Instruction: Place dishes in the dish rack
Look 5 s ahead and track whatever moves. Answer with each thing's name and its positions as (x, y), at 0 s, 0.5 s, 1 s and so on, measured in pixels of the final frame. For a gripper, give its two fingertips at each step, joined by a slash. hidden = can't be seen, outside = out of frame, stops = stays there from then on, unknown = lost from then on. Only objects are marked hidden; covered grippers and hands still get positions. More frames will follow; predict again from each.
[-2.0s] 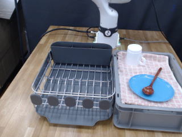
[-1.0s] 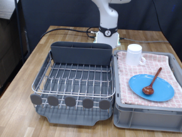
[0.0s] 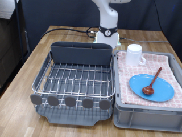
gripper: outside outside (147, 16)/(170, 18) (151, 24)/(173, 26) (158, 33)/(180, 37) (154, 53)/(175, 57) (154, 56)/(175, 60) (151, 62)/(171, 66) (147, 68)/(166, 73) (144, 72)/(163, 77) (145, 75)/(163, 81)

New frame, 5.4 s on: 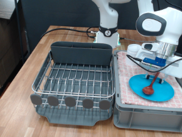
brown wooden spoon: (152, 83) (153, 82) (155, 79) (152, 70) (144, 63) (127, 55) (117, 40) (109, 33) (104, 29) (100, 27) (102, 29)
gripper: (147, 78)/(160, 82) (152, 80)/(155, 80) (154, 78)/(157, 78) (155, 69)/(157, 70) (148, 61)/(151, 62) (134, 54)/(135, 55) (123, 41)/(124, 42) (115, 36)/(116, 37) (104, 29)/(105, 30) (104, 29)/(104, 30) (106, 32)/(106, 32)

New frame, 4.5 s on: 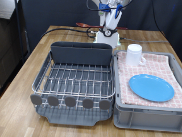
brown wooden spoon: (100, 27) (102, 29) (104, 32) (106, 33) (105, 34) (103, 36) (98, 40) (95, 44) (93, 48) stops
gripper: (104, 29)/(104, 30) (106, 32)/(106, 32) (109, 32)/(109, 33) (110, 34)/(110, 35) (110, 34)/(110, 35) (108, 35)/(108, 36) (102, 40)/(102, 41) (99, 42)/(99, 44) (99, 41)/(98, 45) (99, 39)/(98, 47) (101, 36)/(100, 45)

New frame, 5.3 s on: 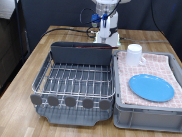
gripper: (103, 33)/(104, 42) (106, 32)/(111, 40) (113, 33)/(124, 41) (121, 38)/(136, 45) (128, 38)/(145, 45) (134, 40)/(152, 47) (132, 54)/(150, 57) (129, 63)/(147, 64) (131, 64)/(149, 65) (131, 68)/(149, 69) (132, 71)/(149, 72)

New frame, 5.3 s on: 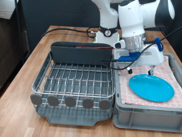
blue oval plate: (152, 88) (152, 88) (155, 88) (160, 89) (164, 90) (164, 90) (159, 89) (154, 80) (148, 71) (146, 65) (144, 59)
gripper: (132, 73)/(150, 74) (133, 75)/(150, 76) (134, 77)/(152, 77) (139, 77)/(147, 77) (145, 77)/(145, 77) (144, 77)/(144, 77) (140, 73)/(141, 73) (136, 62)/(137, 63) (132, 53)/(133, 53) (129, 44)/(130, 44) (129, 39)/(129, 39)

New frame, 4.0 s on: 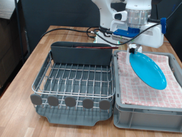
blue oval plate: (148, 71) (146, 65) (144, 59) (129, 53) (104, 43) (96, 43) (78, 41) (74, 41) (66, 39) (58, 37) (55, 34)
gripper: (132, 53)/(133, 53) (129, 44)/(130, 44) (129, 39)/(129, 39) (115, 34)/(116, 34) (94, 23)/(94, 23) (86, 22)/(87, 23) (69, 21)/(69, 21) (65, 22)/(65, 22) (58, 17)/(58, 18) (48, 15)/(49, 16) (47, 12)/(48, 12)

